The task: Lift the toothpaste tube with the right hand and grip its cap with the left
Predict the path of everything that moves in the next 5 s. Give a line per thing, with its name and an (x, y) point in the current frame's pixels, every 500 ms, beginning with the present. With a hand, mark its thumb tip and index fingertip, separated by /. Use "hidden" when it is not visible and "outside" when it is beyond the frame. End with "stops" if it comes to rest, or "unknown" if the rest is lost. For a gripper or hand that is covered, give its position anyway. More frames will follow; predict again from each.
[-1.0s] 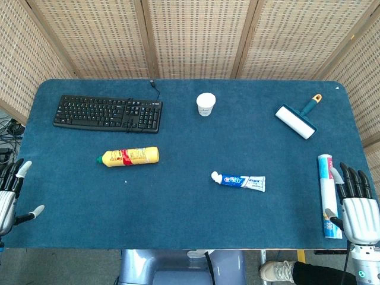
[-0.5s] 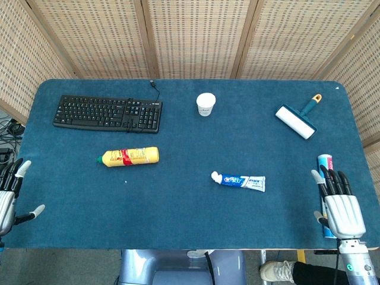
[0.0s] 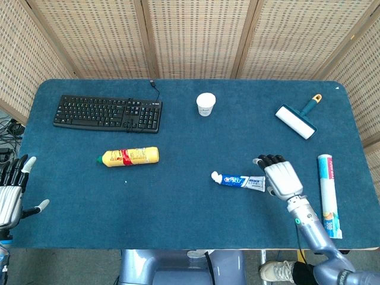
blue and white toothpaste tube: (239, 181) (239, 181) (239, 181) (237, 182) (230, 182) (217, 174) (192, 165) (176, 162) stops
left robot hand: (48, 201)/(34, 158) (49, 201)/(37, 157) (49, 200)/(36, 157) (49, 200)/(37, 157) (51, 200)/(38, 157) (72, 190)/(60, 145) (116, 170)/(108, 121) (149, 160)/(144, 115) (169, 161)/(163, 121) (177, 160)/(172, 121) (172, 157)/(167, 120)
right robot hand: (269, 189)/(254, 160) (252, 190)/(241, 167) (249, 191)/(239, 169) (245, 190)/(237, 174) (239, 189)/(232, 176) (228, 181)/(221, 168) (204, 171)/(197, 158) (189, 168)/(182, 155) stops

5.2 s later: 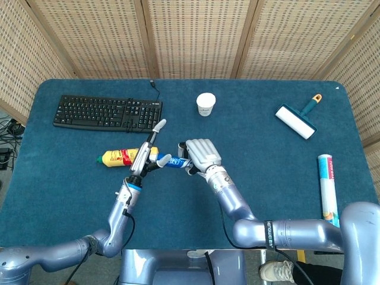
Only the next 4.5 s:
blue and white toothpaste tube: (177, 162) (176, 161) (177, 160) (178, 160) (179, 160) (181, 159) (197, 160) (208, 168) (206, 176) (205, 178)
left robot hand: (170, 156)/(165, 120) (164, 152)/(162, 119) (162, 150)/(162, 119) (163, 149)/(163, 120) (163, 148)/(163, 119) (161, 148)/(162, 119) (135, 145)/(132, 111) (105, 154)/(91, 113) (90, 163)/(69, 120) (62, 193)/(42, 149)
right robot hand: (188, 169)/(180, 154) (187, 167)/(180, 153) (188, 166)/(181, 152) (190, 166)/(182, 152) (190, 166)/(182, 152) (192, 165)/(184, 151) (207, 166)/(200, 153) (217, 174)/(211, 162) (214, 185)/(204, 151) (253, 181)/(241, 142)

